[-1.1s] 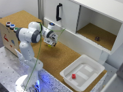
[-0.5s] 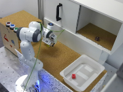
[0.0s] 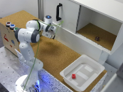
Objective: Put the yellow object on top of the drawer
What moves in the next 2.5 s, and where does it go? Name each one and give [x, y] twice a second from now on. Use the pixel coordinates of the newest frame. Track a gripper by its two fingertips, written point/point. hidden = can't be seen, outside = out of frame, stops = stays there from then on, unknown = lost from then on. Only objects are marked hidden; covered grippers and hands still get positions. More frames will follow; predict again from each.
gripper: [51, 35]/[49, 34] [46, 23]/[43, 23] [40, 17]/[37, 18] [36, 17]/[34, 18] [34, 18]/[32, 19] [34, 17]/[32, 18]

